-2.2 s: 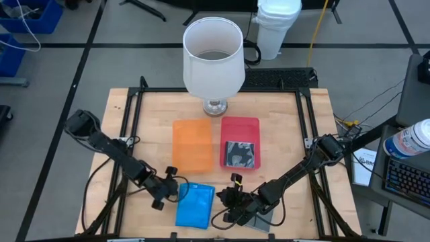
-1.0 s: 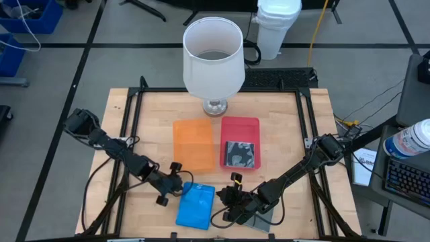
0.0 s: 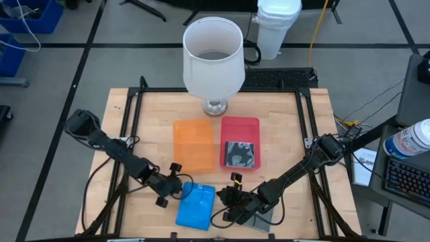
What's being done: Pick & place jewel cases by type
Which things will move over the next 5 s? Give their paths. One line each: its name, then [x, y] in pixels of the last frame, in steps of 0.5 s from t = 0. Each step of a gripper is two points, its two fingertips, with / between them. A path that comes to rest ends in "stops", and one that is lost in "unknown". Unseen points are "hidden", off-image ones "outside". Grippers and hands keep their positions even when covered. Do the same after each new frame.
robot's left gripper: [183, 190]/[183, 190] [185, 189]/[184, 189] [186, 189]/[186, 190] [187, 193]/[187, 193] [188, 189]/[187, 190] [174, 210]/[173, 211] [171, 215]/[171, 216] [166, 221]/[165, 222] [166, 221]/[165, 222] [174, 226]/[172, 227] [177, 222]/[176, 224]
robot's right gripper: [216, 192]/[216, 192] [216, 192]/[216, 192] [216, 192]/[216, 192] [216, 192]/[216, 192] [216, 193]/[216, 193] [218, 202]/[218, 202] [231, 205]/[232, 205] [227, 205]/[231, 201] [223, 196]/[228, 194] [222, 195]/[226, 192] [220, 197]/[224, 194]

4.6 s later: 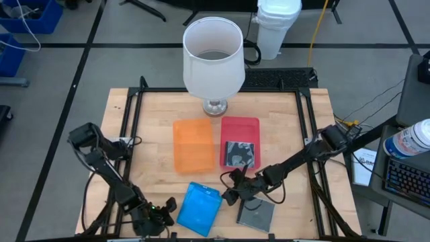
blue translucent jewel case: [198, 211] [198, 211] [200, 211] [201, 212] [200, 213] [199, 213] [198, 208] [191, 180] [190, 148] stops
robot's left gripper: [175, 224]/[173, 225] [178, 222]/[176, 224] [182, 220]/[181, 222] [184, 218]/[183, 220] [184, 218]/[183, 220] [184, 218]/[182, 220] [164, 220]/[163, 221] [150, 219]/[149, 220] [151, 213]/[150, 214] [153, 208]/[151, 210] [153, 207]/[152, 208]
robot's right gripper: [221, 196]/[225, 193] [220, 197]/[224, 194] [219, 197]/[223, 194] [219, 197]/[223, 194] [215, 202]/[218, 200] [215, 198]/[216, 198] [212, 196]/[213, 195] [204, 172]/[204, 170] [199, 139]/[200, 137] [198, 132]/[198, 131] [198, 134]/[199, 133]

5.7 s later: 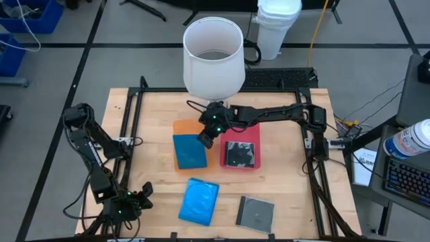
robot's left gripper: [153, 207]/[152, 208] [153, 207]/[152, 208] [153, 207]/[152, 208] [153, 207]/[152, 208] [153, 207]/[152, 208] [154, 208]/[152, 209] [160, 202]/[159, 204] [175, 195]/[174, 197] [186, 209]/[185, 212] [226, 219]/[225, 221] [236, 222]/[235, 224]
robot's right gripper: [198, 136]/[199, 135] [200, 136]/[201, 134] [201, 138]/[203, 134] [197, 136]/[199, 131] [192, 141]/[194, 134] [220, 151]/[220, 150] [245, 168]/[245, 168] [244, 168]/[244, 168] [249, 183]/[249, 183] [266, 195]/[266, 195] [283, 199]/[283, 198]

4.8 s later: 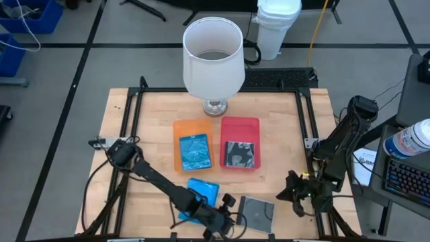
robot's left gripper: [236, 223]/[235, 224] [236, 226]/[235, 227] [236, 233]/[234, 235] [239, 228]/[238, 230] [237, 227]/[236, 229] [238, 230]/[237, 231] [240, 224]/[239, 226] stops
robot's right gripper: [277, 198]/[277, 198] [282, 199]/[283, 194] [279, 199]/[282, 195] [277, 202]/[279, 198] [275, 206]/[277, 202] [271, 209]/[273, 205] [270, 209]/[272, 205] [271, 211]/[273, 207] [276, 212]/[278, 209] [278, 217]/[280, 214] [277, 216]/[278, 214]

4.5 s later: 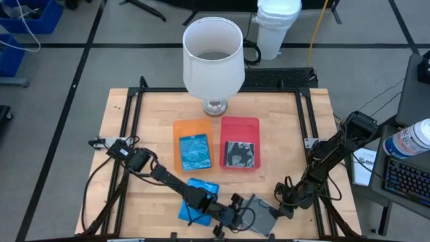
robot's left gripper: [243, 221]/[242, 223] [243, 222]/[241, 224] [243, 223]/[242, 224] [240, 230]/[239, 232] [243, 219]/[242, 221] [241, 220]/[240, 222] [243, 218]/[243, 220] [244, 217]/[243, 219] stops

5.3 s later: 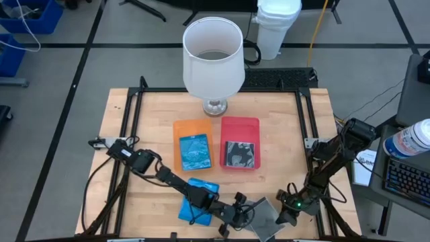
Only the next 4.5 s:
black slim jewel case: [263, 219] [258, 212] [252, 204] [250, 180] [249, 150] [244, 140] [241, 147] [242, 157] [242, 153] [242, 151]
robot's left gripper: [246, 219]/[245, 221] [223, 233]/[221, 235] [205, 235]/[204, 237] [198, 189]/[197, 192] [187, 165]/[187, 167] [187, 165]/[187, 167] [187, 166]/[187, 168] [187, 166]/[187, 168] [186, 169]/[185, 171] [186, 170]/[185, 172]
robot's right gripper: [275, 221]/[275, 220] [273, 222]/[273, 221] [265, 219]/[264, 218] [261, 183]/[261, 182] [264, 145]/[265, 144] [255, 133]/[255, 132] [252, 139]/[252, 138] [251, 150]/[251, 150] [251, 144]/[251, 139] [257, 137]/[258, 129]

